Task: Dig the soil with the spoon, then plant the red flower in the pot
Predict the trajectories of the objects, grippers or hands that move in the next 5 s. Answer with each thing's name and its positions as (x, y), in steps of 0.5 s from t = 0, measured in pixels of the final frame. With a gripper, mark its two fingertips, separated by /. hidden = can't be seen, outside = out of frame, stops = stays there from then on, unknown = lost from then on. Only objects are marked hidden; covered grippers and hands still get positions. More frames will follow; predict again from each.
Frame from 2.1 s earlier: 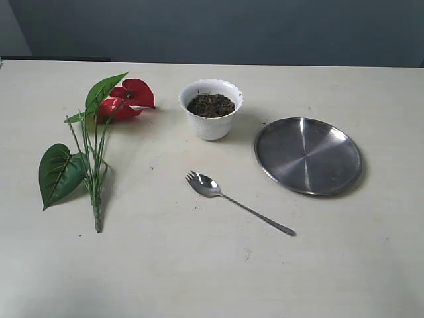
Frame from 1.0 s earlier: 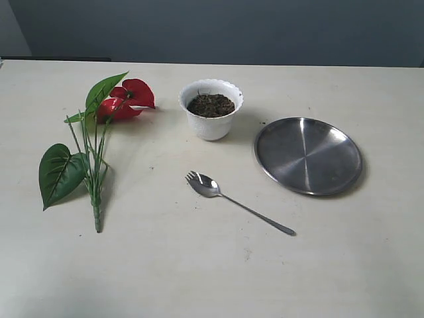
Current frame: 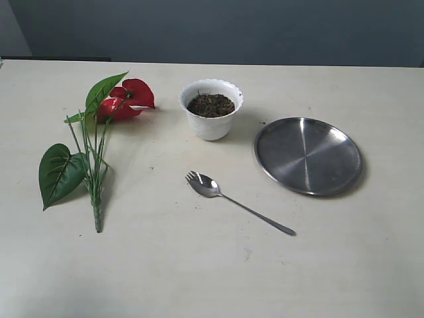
robot's right gripper: outside outside outside (328, 21)/(328, 21) (274, 72)/(281, 68) (237, 149)/(255, 134) (220, 168)/(237, 153) (216, 188)/(231, 172) (220, 205)/(232, 187) stops

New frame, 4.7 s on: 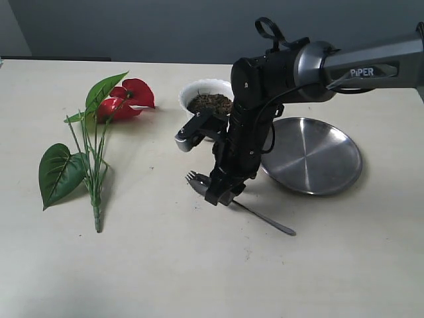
metal spork spoon: (235, 201) (235, 201) (235, 201) (235, 201) (234, 202) (233, 204) (235, 194) (233, 151) (240, 94) (263, 41) hidden
robot's right gripper: (219, 204)/(231, 186) (218, 204)/(230, 187) (218, 207)/(230, 191) (217, 209)/(228, 194) (213, 218)/(222, 202) (216, 216)/(226, 200) (228, 205)/(230, 203) (220, 147)/(221, 145) (222, 96)/(224, 95) (258, 27)/(259, 24) outside

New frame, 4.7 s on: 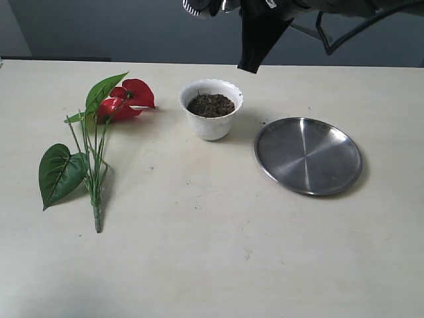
metal spork spoon: (273, 20) hidden hidden hidden hidden (227, 34) (225, 42) (229, 41) (220, 45) (214, 52) (212, 55)
robot's right gripper: (250, 8)/(251, 5) outside outside outside outside (227, 28)/(225, 27) (221, 43)/(219, 43) (230, 41)/(228, 41) (217, 44)/(215, 44) (212, 53)/(210, 53) (209, 50)/(207, 50)

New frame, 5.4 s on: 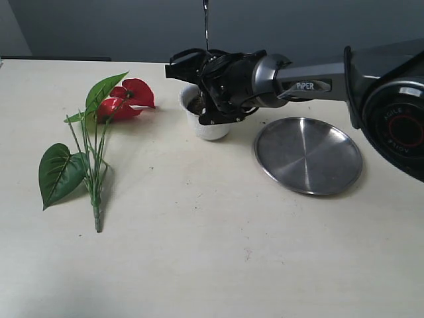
metal spork spoon: (209, 58) (205, 63) (207, 63) (209, 63) (214, 53) (213, 53) (211, 65) (209, 61) (208, 43) (212, 53) (213, 68)
robot's right gripper: (206, 62)/(204, 62) (202, 65)/(200, 65) (212, 75)/(210, 75) (210, 73)/(208, 73) (204, 50)/(202, 50) (209, 57)/(207, 57) (208, 72)/(206, 73) (209, 59)/(207, 59) (207, 42)/(205, 42) (211, 59)/(209, 60) (210, 74)/(208, 75)

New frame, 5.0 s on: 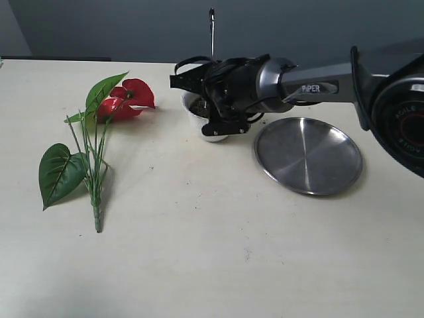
metal spork spoon: (213, 68) (211, 67) (211, 59) (211, 58) (212, 63) (211, 66) (210, 62) (211, 53) (221, 52) (232, 53) (245, 61)
robot's right gripper: (210, 74)/(208, 75) (210, 71)/(208, 71) (209, 55)/(207, 55) (209, 65)/(207, 65) (210, 67)/(208, 68) (209, 72)/(207, 72) (207, 68)/(205, 68) (211, 57)/(208, 57) (220, 45)/(218, 44) (231, 48)/(230, 47) (249, 57)/(248, 56)

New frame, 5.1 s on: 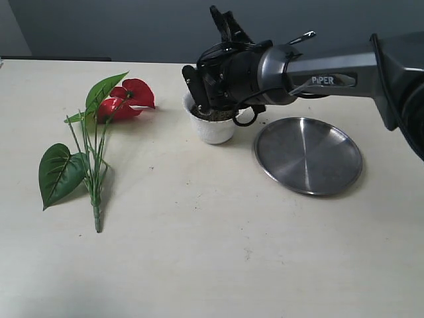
metal spork spoon: (247, 63) (247, 74) (242, 83) (236, 88) (233, 89) (236, 82) (231, 82) (221, 88) (224, 58) (244, 13) (289, 20)
robot's right gripper: (249, 57)/(248, 55) (245, 67)/(246, 65) (239, 82)/(239, 80) (229, 84)/(230, 82) (219, 86)/(220, 84) (228, 73)/(229, 71) (218, 78)/(219, 76) (209, 83)/(210, 82) (214, 39)/(216, 38) outside outside

